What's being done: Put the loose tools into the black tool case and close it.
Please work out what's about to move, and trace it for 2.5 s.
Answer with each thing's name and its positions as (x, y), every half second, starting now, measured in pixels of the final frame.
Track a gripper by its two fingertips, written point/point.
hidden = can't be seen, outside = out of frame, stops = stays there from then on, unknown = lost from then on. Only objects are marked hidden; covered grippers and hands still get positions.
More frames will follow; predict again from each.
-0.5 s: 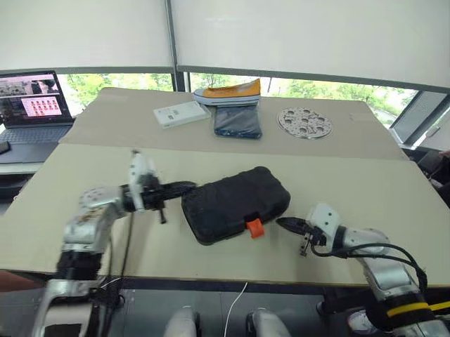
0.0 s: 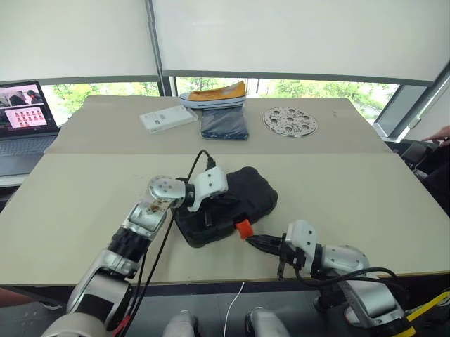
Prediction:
left gripper: (240, 199)/(240, 201) (233, 204)/(233, 206) (234, 203)/(234, 205) (235, 203)/(235, 205) (215, 202)/(218, 210) (141, 192)/(154, 220)
right gripper: (247, 237)/(246, 239) (240, 234)/(240, 237) (241, 232)/(240, 234) (240, 229)/(239, 231) (257, 217)/(253, 224) (316, 210)/(301, 237)

